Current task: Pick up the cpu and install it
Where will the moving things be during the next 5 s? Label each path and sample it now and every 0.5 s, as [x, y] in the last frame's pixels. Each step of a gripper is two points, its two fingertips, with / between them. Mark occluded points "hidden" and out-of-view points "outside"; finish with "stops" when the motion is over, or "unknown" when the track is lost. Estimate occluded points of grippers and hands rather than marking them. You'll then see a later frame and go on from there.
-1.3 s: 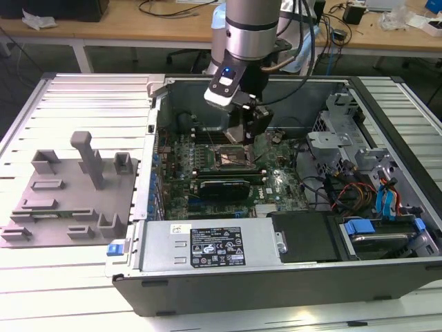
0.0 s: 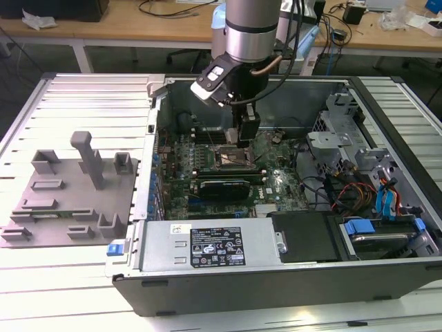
silver square CPU: [235, 137] [234, 139] [234, 141] [233, 142] [233, 144] [232, 145] [232, 145] [231, 147] [231, 149] stops
gripper: [242, 147]/[237, 132] [242, 147]/[237, 132] [241, 150]/[236, 135] [240, 152]/[236, 137] [240, 154]/[236, 139] [239, 155]/[235, 140] [238, 156]/[235, 141] [237, 158]/[235, 143] [237, 159]/[234, 144] [236, 161]/[234, 147] [236, 163]/[234, 148]

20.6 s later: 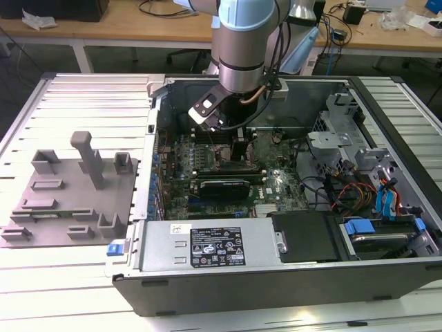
gripper: [235, 161]/[232, 146] [234, 160]/[232, 147] [234, 155]/[233, 152] [233, 154]/[233, 153] [233, 155]/[233, 154] [233, 155]/[233, 155] [233, 155]/[233, 155] [233, 156]/[233, 155] [233, 154]/[233, 154] [233, 152]/[233, 152] [234, 149]/[234, 148]

